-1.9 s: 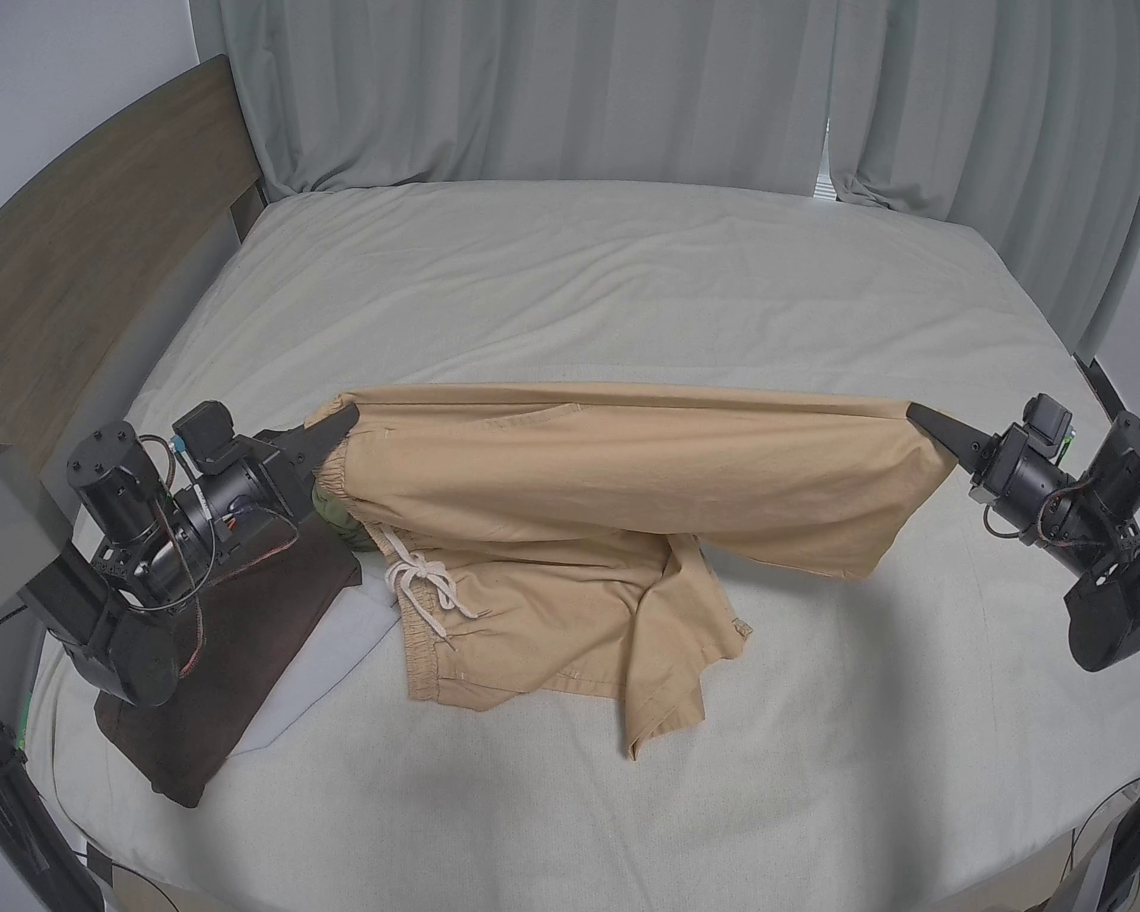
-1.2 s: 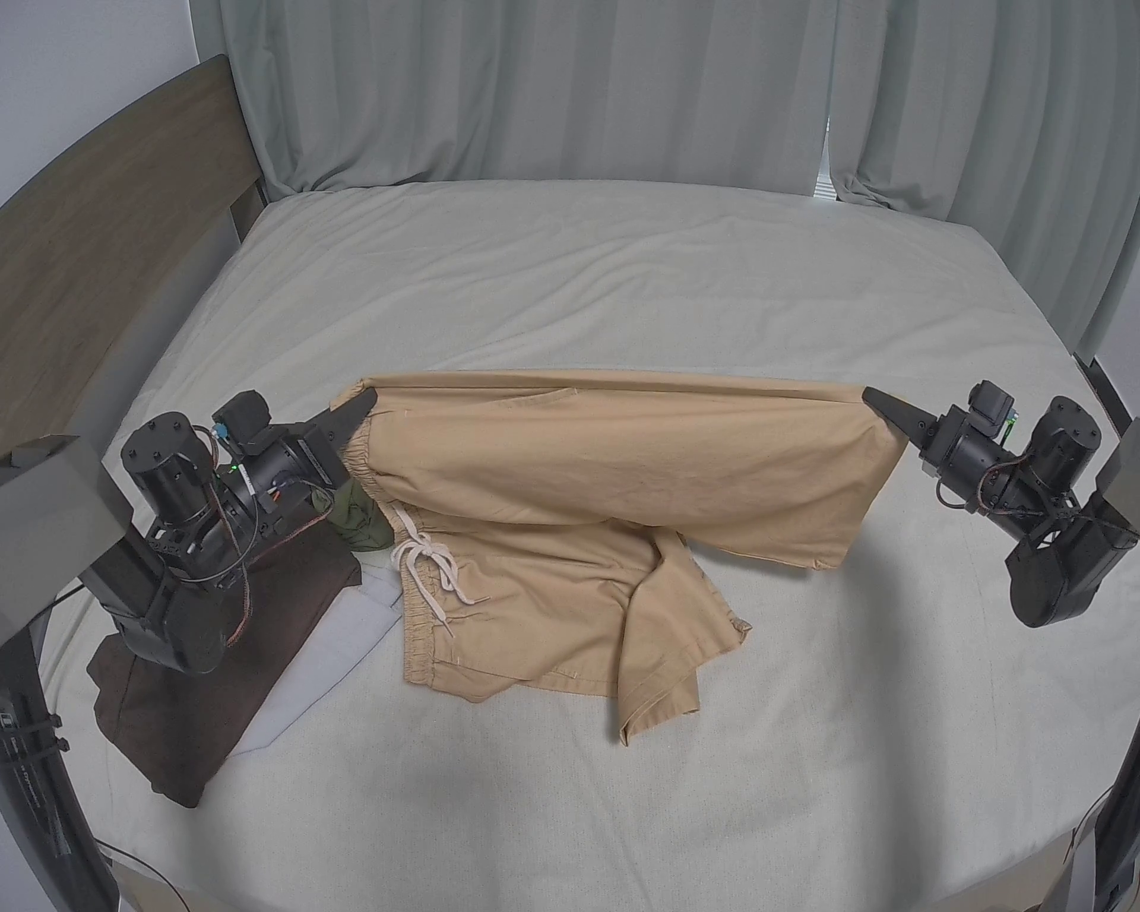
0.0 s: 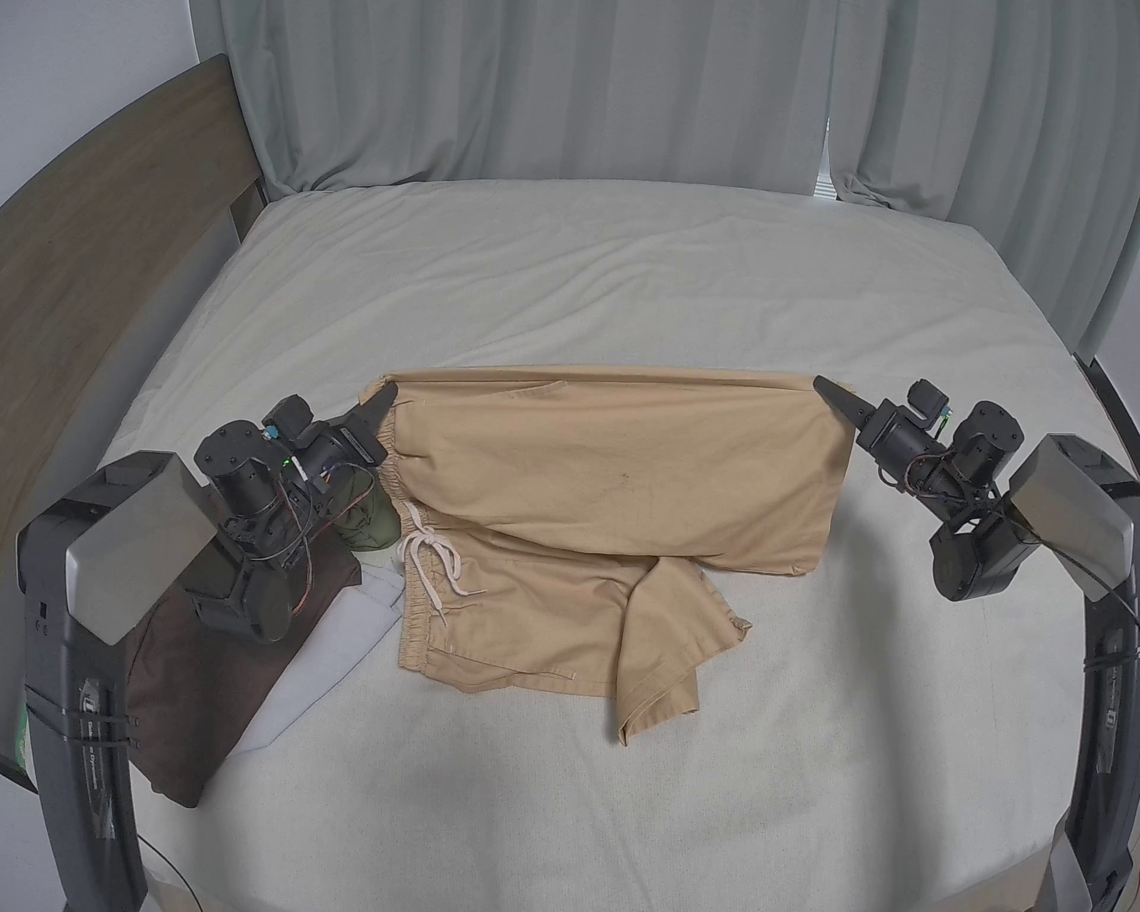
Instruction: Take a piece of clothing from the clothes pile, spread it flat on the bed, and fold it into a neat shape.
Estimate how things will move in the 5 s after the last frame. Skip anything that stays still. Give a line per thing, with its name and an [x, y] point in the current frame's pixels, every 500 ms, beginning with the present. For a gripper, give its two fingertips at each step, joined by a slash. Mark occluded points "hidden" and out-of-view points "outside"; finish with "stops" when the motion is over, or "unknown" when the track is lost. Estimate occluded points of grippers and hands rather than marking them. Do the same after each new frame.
tan drawstring shorts: [586, 515] [586, 517] [586, 517] [582, 513] [577, 556] stops
robot's left gripper: [380, 386]/[383, 385] [386, 384]/[388, 383] [388, 387]/[391, 386] [387, 386]/[392, 384] [380, 420]/[423, 395] [368, 465]/[412, 437] [345, 468]/[391, 450] [333, 518]/[388, 524] [340, 547]/[395, 556] [347, 562]/[401, 572] [346, 562]/[400, 572]
robot's right gripper: [827, 378]/[828, 379] [818, 386]/[819, 387] [816, 375]/[817, 376] [810, 367]/[812, 369] [800, 356]/[820, 373] [794, 419]/[817, 437] [787, 486]/[813, 499] [791, 518]/[818, 525] [767, 566]/[797, 572] [742, 607]/[776, 616] [724, 611]/[755, 636]

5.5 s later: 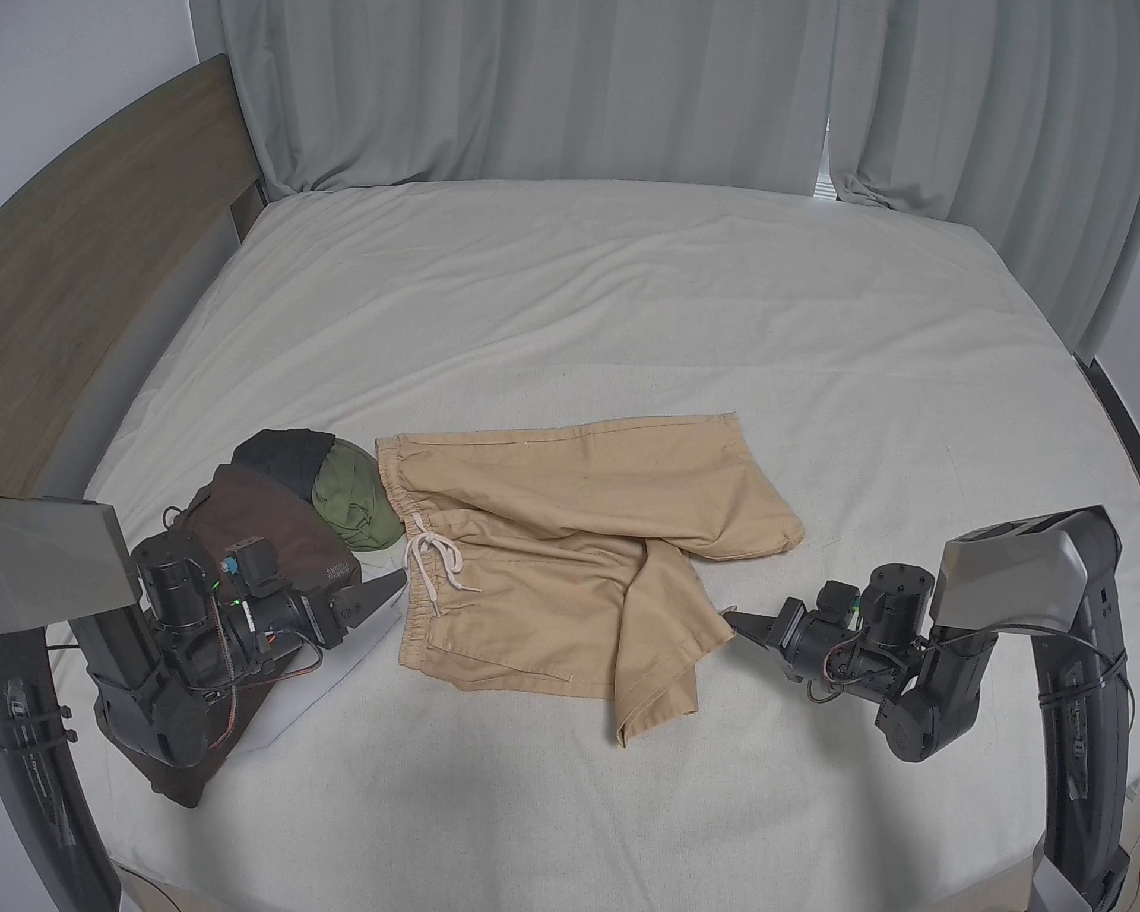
robot's left gripper: [347, 564]/[401, 574] [347, 563]/[401, 574] [351, 567]/[404, 578] [357, 575]/[411, 587] [357, 574]/[411, 586] [357, 574]/[411, 586] [361, 587]/[415, 598] [371, 618]/[423, 627] [389, 641]/[441, 649] [405, 647]/[458, 650] [417, 654]/[450, 655]
robot's right gripper: [728, 612]/[729, 614] [750, 597]/[751, 599] [796, 552]/[797, 554] [802, 542]/[803, 544] [784, 546]/[813, 575] [759, 628]/[795, 648] [754, 644]/[791, 665] stops

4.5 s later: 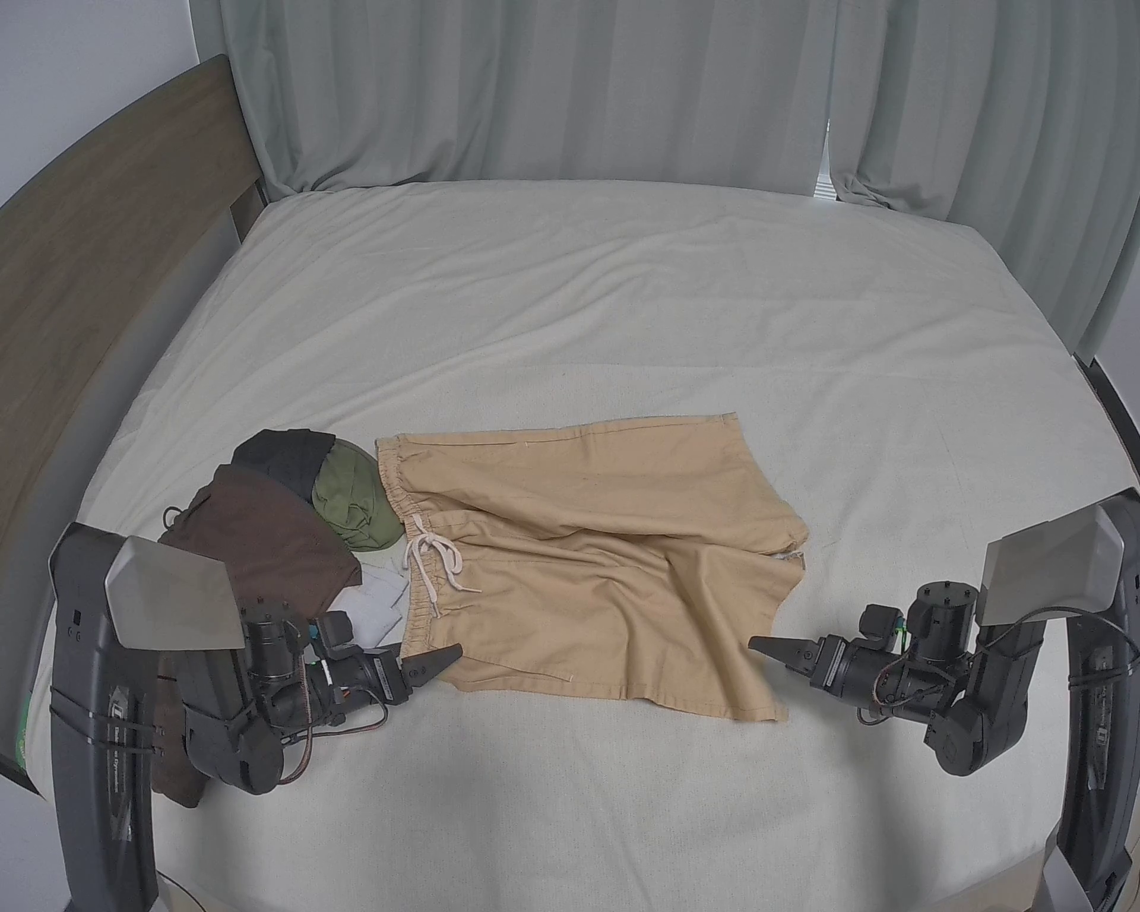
tan drawstring shorts: [597, 561] [597, 561] [595, 562] [593, 563] [593, 563] [592, 563] [591, 565] [592, 572] [593, 590] [593, 600] [593, 602]
robot's left gripper: [405, 647]/[458, 650] [417, 654]/[450, 655] [403, 628]/[407, 628] [383, 603]/[387, 603] [377, 594]/[381, 594] [379, 594]/[382, 594] [383, 597]/[387, 597] [394, 651]/[398, 651] [388, 695]/[392, 695] [384, 731]/[388, 732] [366, 726]/[410, 738]
robot's right gripper: [754, 638]/[791, 658] [754, 638]/[790, 657] [750, 680]/[785, 689] [750, 697]/[783, 711] [740, 703]/[771, 722] [754, 713]/[758, 716] [773, 694]/[775, 696] [807, 688]/[808, 689] [832, 712]/[834, 712] [830, 733]/[832, 733] [818, 733]/[849, 733]

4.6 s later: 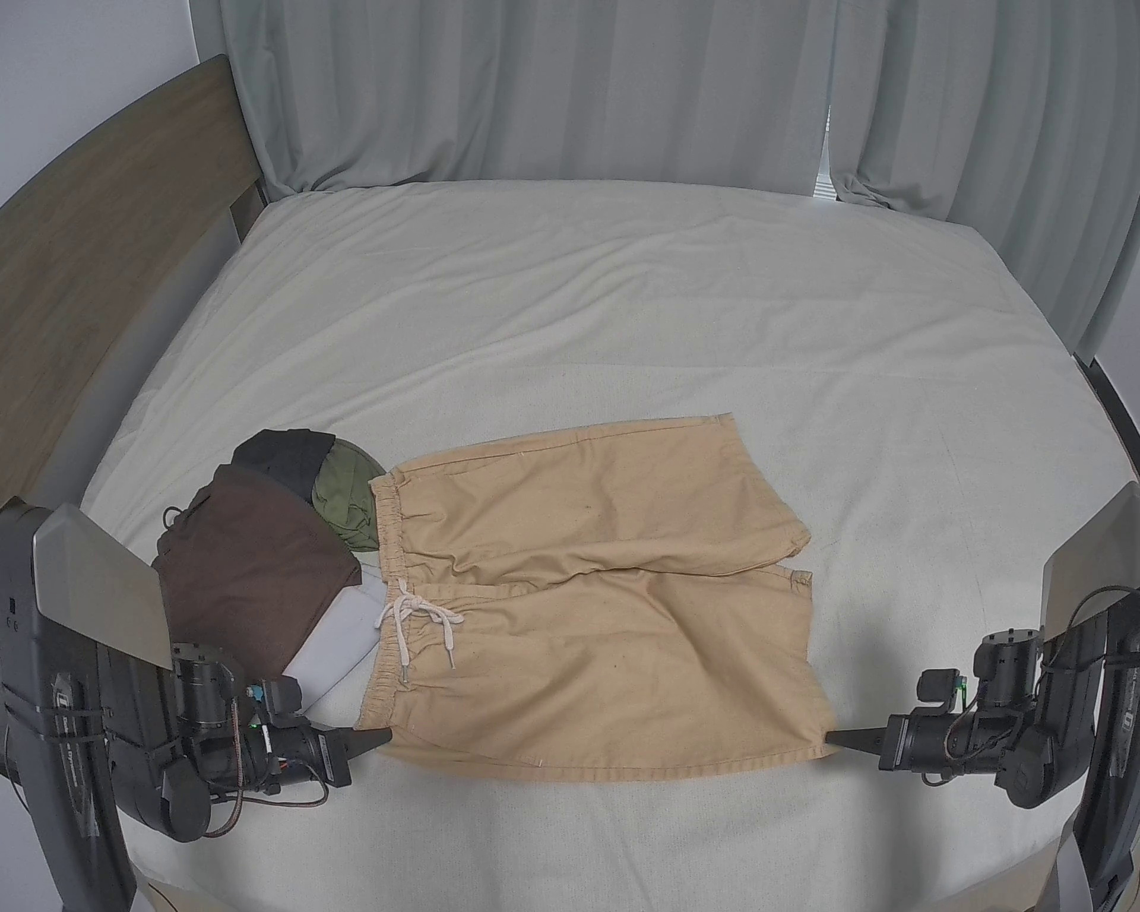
robot's left gripper: [384, 732]/[389, 733] [363, 724]/[415, 738] [365, 726]/[417, 740] [386, 727]/[396, 730] [388, 728]/[392, 729] [388, 727]/[393, 728] [389, 726]/[393, 727] [386, 731]/[390, 732] [384, 761]/[388, 762] [379, 767]/[383, 769] [383, 735]/[386, 736]
robot's right gripper: [830, 733]/[832, 733] [818, 731]/[854, 730] [819, 731]/[856, 726] [816, 732]/[853, 727] [796, 747]/[834, 742] [789, 737]/[825, 742] [810, 740]/[812, 740] [825, 735]/[827, 735] [834, 751]/[836, 751] [833, 754]/[835, 753] [840, 718]/[842, 718]

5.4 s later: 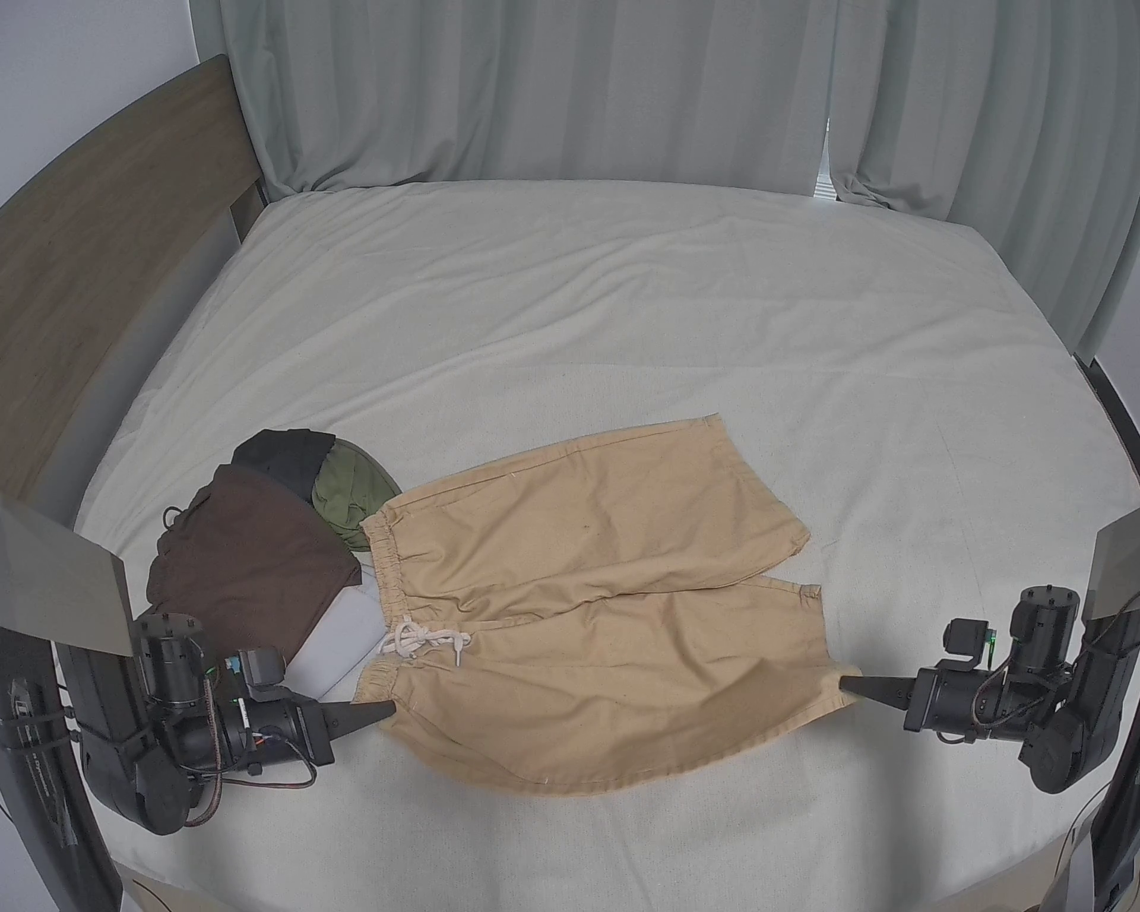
tan drawstring shorts: [598, 607] [598, 593] [599, 580] [600, 569] [600, 555] [598, 543] [598, 537] [599, 533] [600, 530] stops
robot's left gripper: [388, 706]/[392, 707] [384, 658]/[387, 658] [378, 631]/[381, 630] [374, 618]/[377, 617] [361, 592]/[364, 591] [358, 579]/[361, 578] [354, 564]/[357, 562] [358, 557]/[361, 555] [357, 544]/[359, 541] [357, 527]/[359, 524] [360, 514]/[363, 511]
robot's right gripper: [845, 679]/[846, 678] [849, 636]/[850, 636] [859, 608]/[860, 609] [869, 594]/[870, 594] [879, 582]/[880, 582] [876, 540]/[876, 541] [854, 494]/[855, 494] [849, 455]/[850, 456] [834, 429]/[835, 430] [822, 416]/[823, 418] [799, 403]/[801, 405]

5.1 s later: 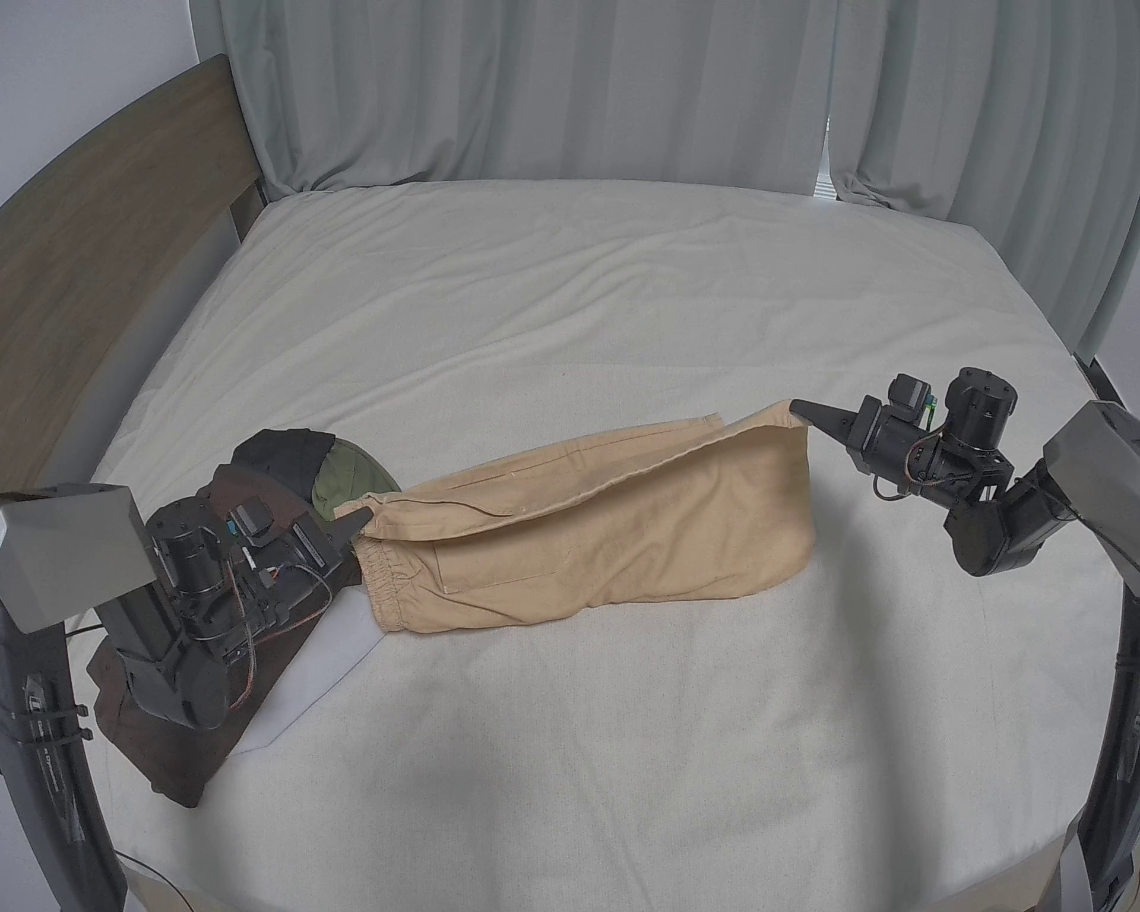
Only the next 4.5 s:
robot's left gripper: [362, 513]/[365, 511] [368, 508]/[371, 505] [363, 506]/[370, 499] [331, 510]/[362, 475] [322, 494]/[349, 453] [323, 488]/[358, 456] [308, 468]/[365, 464] [300, 456]/[366, 469] stops
robot's right gripper: [796, 402]/[797, 404] [783, 405]/[784, 406] [766, 401]/[771, 406] [753, 392]/[778, 418] [753, 418]/[779, 446] [769, 480]/[798, 506] [753, 512]/[784, 537] [734, 534]/[765, 557] [714, 567]/[749, 589] [709, 581]/[745, 603]

